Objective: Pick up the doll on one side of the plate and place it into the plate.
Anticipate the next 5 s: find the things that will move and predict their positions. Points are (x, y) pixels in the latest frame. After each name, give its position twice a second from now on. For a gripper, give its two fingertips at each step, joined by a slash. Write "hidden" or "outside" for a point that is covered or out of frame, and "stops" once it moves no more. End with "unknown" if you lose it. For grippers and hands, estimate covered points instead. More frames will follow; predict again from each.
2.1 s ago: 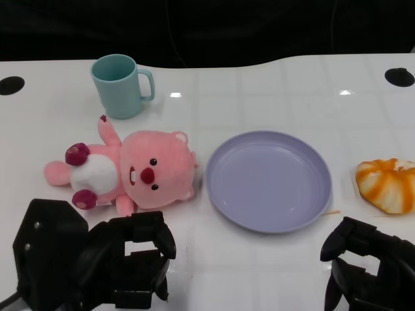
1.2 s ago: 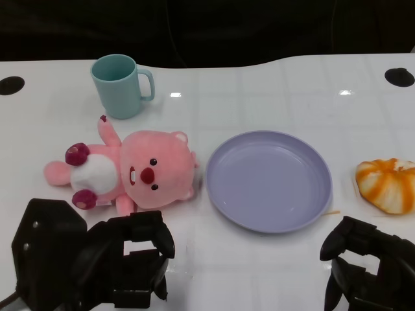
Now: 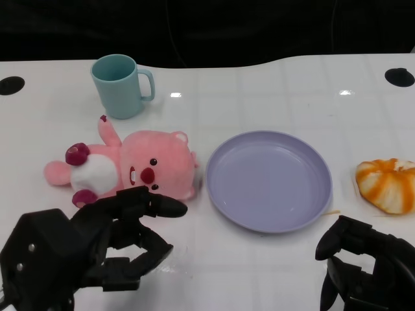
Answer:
left gripper: (172, 246)/(187, 209) (157, 228)/(167, 168) (136, 210)/(147, 139) (117, 197)/(126, 121) (106, 194)/(117, 121) (103, 194)/(116, 130) (103, 194)/(115, 139) (104, 194)/(113, 145) (104, 195)/(113, 148) (103, 196)/(110, 147) (105, 192)/(111, 139)
right gripper: (330, 258)/(317, 259) (330, 257)/(317, 258) (331, 259)/(318, 260) (332, 260)/(319, 261) (332, 262)/(319, 263) (332, 265)/(319, 266) (333, 268)/(319, 269) stops

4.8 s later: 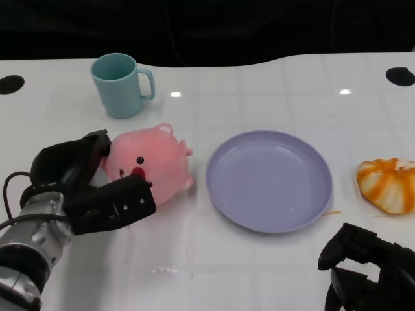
pink plush doll: (121, 172) (128, 161) (152, 148) (190, 143) (231, 145) (257, 149) (259, 157) (262, 165) stops
left gripper: (101, 197)/(108, 144) (110, 184)/(116, 130) (134, 170)/(141, 114) (170, 163)/(179, 109) (208, 162)/(221, 111) (232, 162)/(250, 110) (237, 163)/(260, 102) (241, 164)/(270, 94) (234, 169)/(264, 105) (219, 176)/(247, 129) (203, 183)/(231, 154)
right gripper: (333, 268)/(320, 269) (333, 269)/(320, 269) (333, 269)/(320, 270) (329, 272)/(316, 273) (324, 275)/(310, 278) (321, 277)/(307, 282) (320, 278)/(306, 283) stops

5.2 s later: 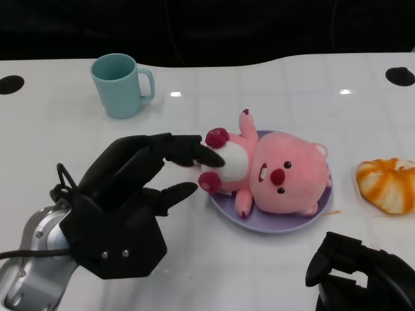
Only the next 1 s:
left gripper: (197, 186)/(224, 163) (187, 219)/(206, 206) (178, 252)/(188, 249)

